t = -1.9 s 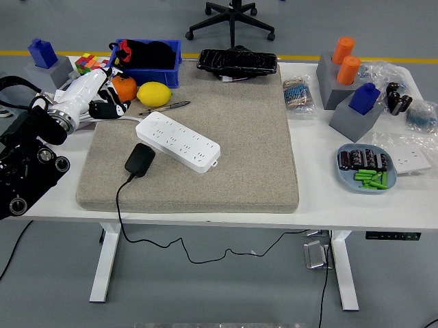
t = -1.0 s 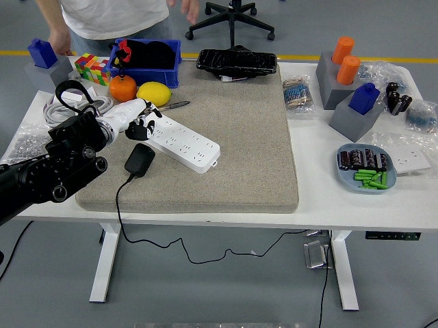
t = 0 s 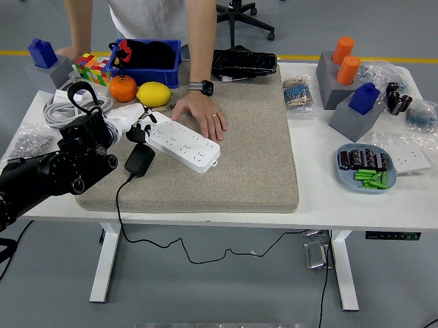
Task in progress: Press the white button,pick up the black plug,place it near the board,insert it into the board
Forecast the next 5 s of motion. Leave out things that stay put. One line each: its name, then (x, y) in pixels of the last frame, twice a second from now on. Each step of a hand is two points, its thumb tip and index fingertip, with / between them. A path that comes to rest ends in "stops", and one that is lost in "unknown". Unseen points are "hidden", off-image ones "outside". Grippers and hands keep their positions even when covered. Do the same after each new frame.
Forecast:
white and black robot hand: (149, 126)/(156, 122) (148, 127)/(155, 123) (151, 127)/(157, 124) (150, 127)/(156, 124) (146, 127)/(154, 124) (150, 128)/(156, 124) (156, 101)/(163, 95) (155, 111)/(149, 84) (157, 135)/(137, 102) (148, 157)/(129, 128) (154, 168)/(133, 141)

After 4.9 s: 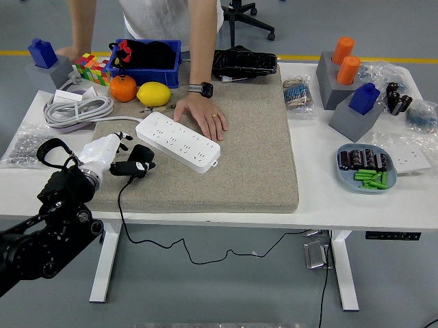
black plug: (139, 161) (139, 161) (142, 162) (142, 161) (139, 161) (142, 161) (144, 163) (147, 159) (152, 146) (161, 136) (170, 138)
white and black robot hand: (155, 165)/(132, 139) (149, 177)/(134, 149) (157, 170)/(143, 141) (156, 167)/(142, 140) (151, 169)/(139, 146) (153, 171)/(140, 148) (155, 172)/(142, 149) (158, 169)/(145, 145) (163, 155)/(150, 131) (172, 145)/(159, 120) (180, 148)/(168, 122)

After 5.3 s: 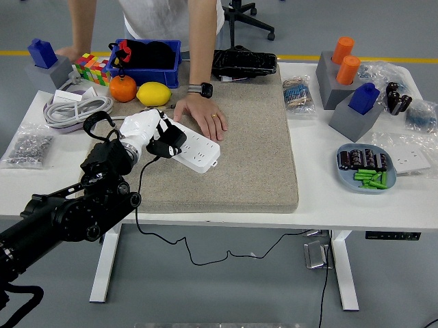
white and black robot hand: (181, 151)/(170, 125) (174, 151)/(163, 126) (173, 151)/(162, 126) (173, 153)/(162, 128) (174, 154)/(161, 129) (179, 152)/(163, 129) (175, 153)/(162, 130) (181, 145)/(164, 127) (188, 134)/(165, 117) (187, 137)/(167, 108) (185, 152)/(174, 111)

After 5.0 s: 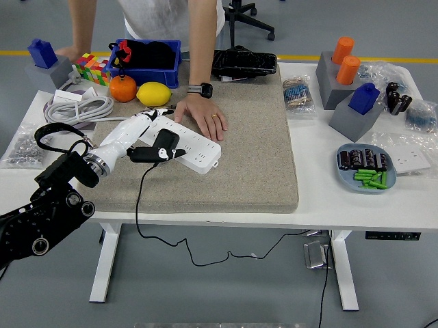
white and black robot hand: (185, 152)/(174, 111) (184, 167)/(175, 127) (181, 169)/(158, 131) (179, 170)/(157, 132) (183, 168)/(163, 130) (188, 164)/(171, 128) (190, 159)/(177, 126) (167, 137)/(153, 107) (129, 104)/(109, 76) (91, 93)/(66, 70) (69, 88)/(41, 68)
human hand on the left: (74, 66)/(55, 63) (74, 66)/(55, 63) (74, 66)/(55, 63) (74, 66)/(55, 63) (74, 66)/(55, 63) (74, 66)/(55, 63) (74, 66)/(55, 63) (58, 52)/(48, 55) (32, 30)/(36, 41) (0, 3)/(2, 8) outside
human hand on the right: (177, 123)/(208, 139) (177, 123)/(208, 139) (177, 123)/(208, 139) (178, 123)/(208, 139) (178, 123)/(208, 139) (177, 123)/(208, 139) (177, 123)/(208, 139) (177, 100)/(202, 117) (177, 63)/(191, 80) outside outside

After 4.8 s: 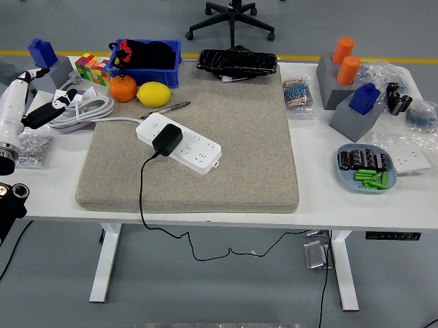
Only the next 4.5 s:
white and black robot hand: (76, 91)/(49, 70) (58, 85)/(30, 64) (56, 82)/(29, 61) (60, 87)/(34, 67) (61, 90)/(36, 72) (63, 92)/(39, 74) (62, 94)/(39, 78) stops

